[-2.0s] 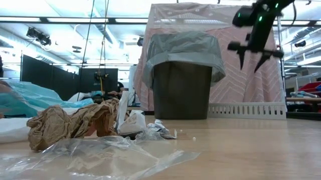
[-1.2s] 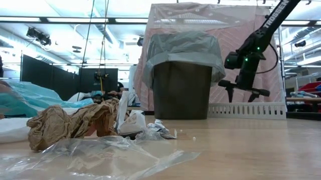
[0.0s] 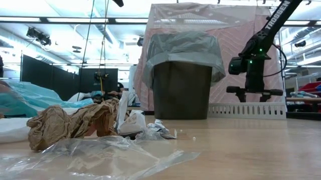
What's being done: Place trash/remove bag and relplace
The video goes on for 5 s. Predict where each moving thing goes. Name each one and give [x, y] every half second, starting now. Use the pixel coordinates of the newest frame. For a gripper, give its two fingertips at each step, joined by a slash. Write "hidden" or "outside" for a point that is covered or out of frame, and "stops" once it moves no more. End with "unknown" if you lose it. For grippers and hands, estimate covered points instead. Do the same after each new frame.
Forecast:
robot's left gripper: [121, 7]/[121, 7] [117, 9]/[117, 9] [114, 10]/[114, 9] [111, 10]/[111, 9] [123, 4]/[123, 4] outside outside outside outside [134, 1]/[134, 1] [137, 0]/[137, 0]
robot's right gripper: [245, 114]/[259, 116] [246, 117]/[257, 119] [241, 115]/[241, 115] [216, 102]/[218, 103] [230, 92]/[232, 91] [245, 113]/[246, 111] [241, 116]/[239, 115] [243, 120]/[243, 120] [236, 105]/[236, 105] [221, 102]/[222, 102] [224, 119]/[226, 119]

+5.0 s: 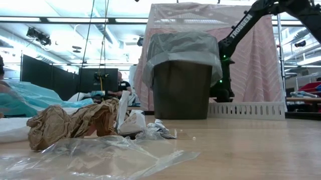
thin black stick: hidden hidden [242, 99] [239, 79] [219, 45] [200, 18] [179, 24] hidden hidden hidden hidden
robot's left gripper: [137, 0]/[137, 0] [138, 3]/[138, 3] [138, 3]/[138, 3] [138, 3]/[138, 3] [138, 3]/[138, 2] [139, 2]/[139, 2] [138, 2]/[138, 2] [136, 11]/[136, 11] [116, 32]/[116, 31] [98, 27]/[98, 27] [97, 26]/[97, 25]
robot's right gripper: [224, 119]/[226, 119] [224, 110]/[224, 110] [221, 95]/[221, 95] [240, 91]/[240, 91] [218, 59]/[218, 59] outside [173, 25]/[173, 25] outside/[177, 2] outside [135, 31]/[144, 53] [114, 85]/[129, 101]

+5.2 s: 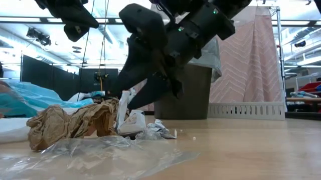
small brown paper wad: [110, 110] [106, 112] [104, 111] [104, 110] [103, 110] [104, 110] [110, 105] [122, 56] hidden hidden hidden
robot's left gripper: [97, 26]/[97, 25] [97, 26]/[97, 25] [98, 27]/[98, 26] [99, 28]/[99, 27] [99, 28]/[99, 27] [99, 28]/[99, 28] [100, 28]/[100, 28] [101, 29]/[101, 29] [103, 31]/[103, 31] [108, 42]/[108, 41] [86, 30]/[83, 23]
robot's right gripper: [113, 92]/[128, 106] [107, 118]/[122, 125] [114, 89]/[114, 89] [105, 76]/[111, 82] [107, 96]/[115, 99] [108, 109]/[116, 110] [120, 121]/[121, 121] [121, 64]/[121, 64] [167, 20]/[167, 20] [180, 42]/[180, 42] [190, 42]/[187, 45]

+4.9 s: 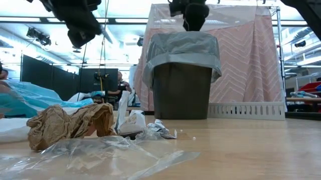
white paper sheet: [21, 129] [21, 129] [21, 129] [26, 127] [64, 109] [130, 41] hidden hidden hidden hidden hidden
long crumpled brown paper: [69, 125] [69, 125] [69, 125] [70, 125] [75, 125] [81, 125] stops
robot's left gripper: [98, 33]/[96, 28] [70, 28]/[62, 22] [60, 93]/[43, 87] [69, 152]/[51, 155] [104, 119]/[104, 119] [157, 14]/[157, 14] [170, 0]/[170, 0] [185, 32]/[185, 31] [177, 17]/[178, 11] outside outside
robot's right gripper: [190, 44]/[188, 46] [194, 26]/[188, 27] outside outside outside outside outside outside outside outside outside

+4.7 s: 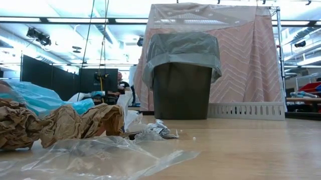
robot's left gripper: outside outside outside outside outside outside [18, 10]/[18, 10] outside [158, 11]/[158, 11] [170, 29]/[171, 27] [150, 19]/[151, 11]
robot's right gripper: outside outside outside outside outside outside outside/[209, 6] [211, 11]/[212, 23] [210, 14]/[211, 25] [209, 13]/[211, 25] [203, 1]/[203, 16]

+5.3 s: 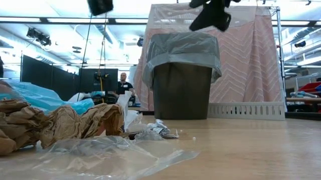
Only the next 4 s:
robot's left gripper: outside [47, 12]/outside [35, 7]/outside [45, 9]/outside [59, 12]/outside [65, 14]/outside stops
robot's right gripper: [193, 7]/[192, 27] [147, 47]/[153, 64] [162, 132]/[165, 132] [168, 137]/[169, 137] outside [177, 21]/[178, 21] [179, 44]/[181, 45] outside/[165, 3] outside/[119, 5]

